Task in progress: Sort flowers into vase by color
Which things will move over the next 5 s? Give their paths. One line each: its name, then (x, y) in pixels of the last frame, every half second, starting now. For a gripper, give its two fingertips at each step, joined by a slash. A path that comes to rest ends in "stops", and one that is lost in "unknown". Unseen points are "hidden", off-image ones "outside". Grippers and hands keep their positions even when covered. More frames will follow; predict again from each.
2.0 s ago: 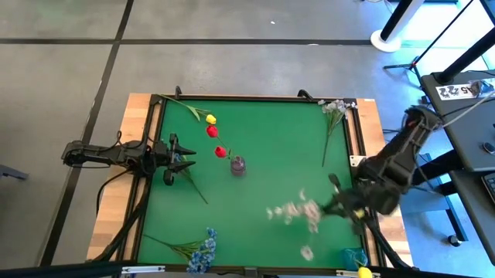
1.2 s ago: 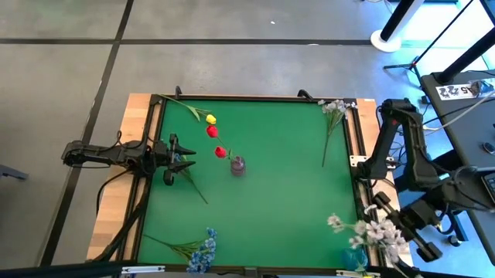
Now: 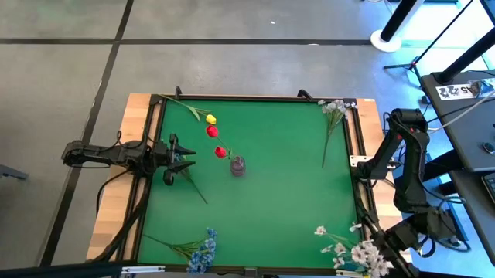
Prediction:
pale white flower bunch: (333, 120) (333, 120) (333, 120) (333, 120) (333, 120) (333, 120) (333, 120) (316, 143) (299, 165) (289, 178) (288, 180)
robot's right gripper: (366, 262)/(365, 261) (369, 260)/(362, 252) (387, 245)/(373, 233) (302, 182)/(302, 171) (306, 123)/(315, 120) (321, 125)/(329, 125) (328, 132)/(332, 133) (306, 144)/(307, 144) (302, 182)/(303, 179) (294, 187)/(297, 177) (291, 186)/(293, 180)

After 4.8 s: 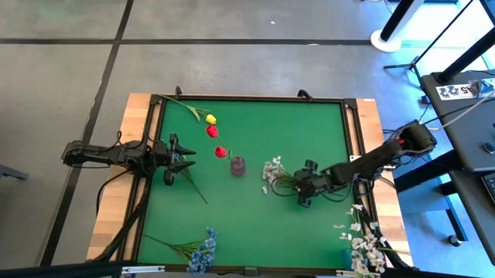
white blossom sprig: (364, 247) (364, 247) (363, 250) (358, 258) (360, 258) (362, 259) (363, 258) (363, 257) (364, 256) stops
pale white flower bunch: (289, 179) (286, 181) (319, 202) (376, 233) (366, 236) (357, 239) (355, 243) (354, 247) (357, 251) (370, 254) (380, 252)
robot's right gripper: (293, 189)/(295, 179) (289, 185)/(289, 184) (316, 209)/(315, 209) (370, 242)/(370, 242) (361, 252)/(361, 251) (357, 251)/(356, 251) (353, 259)/(353, 259) (358, 258)/(357, 258) (356, 261)/(356, 261) (373, 261)/(372, 260) (371, 262)/(370, 261)

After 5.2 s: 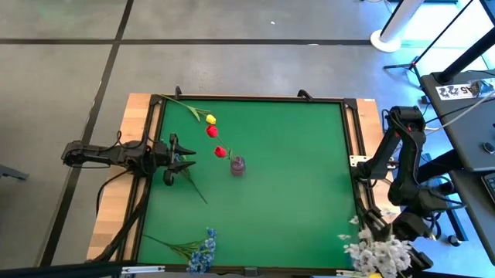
white blossom sprig: (365, 252) (367, 250) (365, 248) (363, 247) (351, 251) (310, 259) (274, 264) stops
pale white flower bunch: (384, 252) (371, 225) (391, 215) (396, 217) (376, 244) (355, 234) (353, 227) (351, 234) (348, 231) (303, 206) (294, 208)
blue glass vase: (355, 259) (355, 259) (355, 259) (355, 259) (354, 259) (342, 262) (326, 265) stops
robot's right gripper: (376, 259)/(375, 258) (361, 233)/(361, 232) (382, 214)/(381, 214) (391, 229)/(391, 229) (368, 259)/(368, 259) (346, 232)/(346, 232) (354, 233)/(353, 233) (352, 240)/(351, 240) (349, 243)/(349, 242) (302, 201)/(302, 200) (307, 207)/(305, 196)

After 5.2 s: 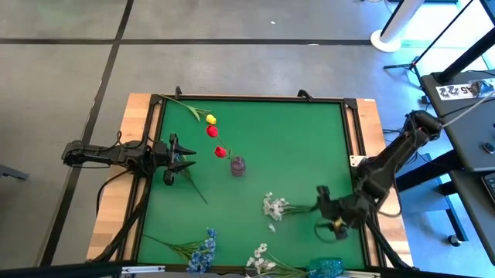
white blossom sprig: (273, 265) (273, 265) (273, 265) (273, 265) (273, 265) (273, 265) (273, 265) (273, 265) (271, 265) (269, 265) (263, 267)
blue glass vase: (326, 268) (326, 268) (326, 270) (325, 271) (325, 271) (325, 271) (325, 271) (324, 270) (321, 268) (315, 267) (307, 268)
robot's right gripper: (313, 226)/(308, 212) (319, 248)/(313, 232) (325, 267)/(315, 245) (326, 260)/(319, 237) (334, 270)/(327, 246) (334, 270)/(329, 245) outside/(327, 257) outside/(325, 256) (327, 273)/(320, 252) (320, 269)/(315, 252) (310, 274)/(305, 256)

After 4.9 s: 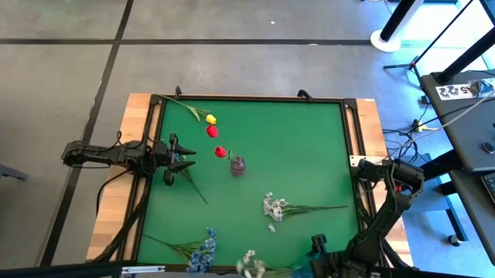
white blossom sprig: (264, 267) (259, 266) (282, 215) (278, 212) (284, 197) (289, 182) (283, 166) (261, 149) (256, 139) (266, 132) (272, 129)
blue glass vase: (309, 268) (302, 269) (316, 244) (307, 233) (297, 215) (286, 197) (279, 181) (277, 169) (280, 164) (286, 163) (288, 162)
yellow tulip: hidden hidden (251, 213) (256, 192) (266, 191) (277, 190) (275, 178) (255, 150) (253, 135) (266, 128) (273, 123)
robot's left gripper: (195, 154)/(195, 163) (195, 154)/(195, 163) (195, 154)/(195, 163) (195, 154)/(195, 163) (195, 154)/(195, 163) (195, 154)/(195, 163) (195, 154)/(195, 163) (195, 154)/(195, 163) (195, 154)/(195, 163) (195, 154)/(195, 163) (170, 160)/(165, 170)
robot's right gripper: (311, 274)/(307, 256) outside/(301, 261) (309, 253)/(309, 235) (301, 242)/(304, 224) (285, 225)/(281, 206) (290, 208)/(283, 190) (279, 185)/(280, 168) (276, 173)/(278, 158) (274, 175)/(276, 160) (286, 173)/(284, 158) (287, 174)/(285, 158)

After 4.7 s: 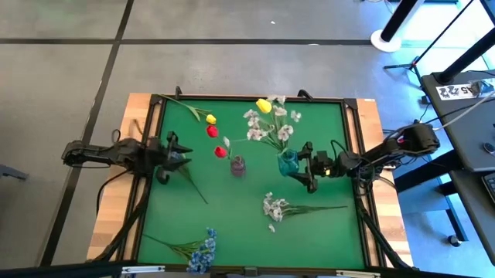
white blossom sprig: (271, 129) (273, 129) (278, 121) (288, 104) (278, 95) (259, 99) (246, 106) (260, 131) (270, 143) (265, 137) (265, 136)
blue glass vase: (288, 162) (287, 162) (289, 157) (292, 145) (284, 134) (273, 132) (263, 135) (259, 139) (259, 141) stops
yellow tulip: (272, 124) (273, 122) (279, 114) (290, 96) (278, 87) (258, 93) (243, 100) (262, 132) (272, 147) (264, 143) (263, 140)
robot's left gripper: (190, 151)/(188, 159) (174, 158)/(169, 168) (230, 120)/(232, 131) (248, 92)/(252, 101) (238, 99)/(238, 108) (243, 118)/(244, 125) (251, 132)/(251, 138) (250, 136)/(250, 143) (249, 136)/(249, 143) (246, 132)/(247, 139) (243, 135)/(243, 142)
robot's right gripper: (287, 173)/(285, 158) (287, 173)/(285, 158) (287, 163)/(287, 148) (290, 159)/(290, 143) (282, 135)/(287, 122) (267, 138)/(272, 126) (256, 142)/(261, 130) (252, 144)/(257, 132) (246, 145)/(251, 131) (247, 147)/(252, 132) (255, 150)/(259, 134)

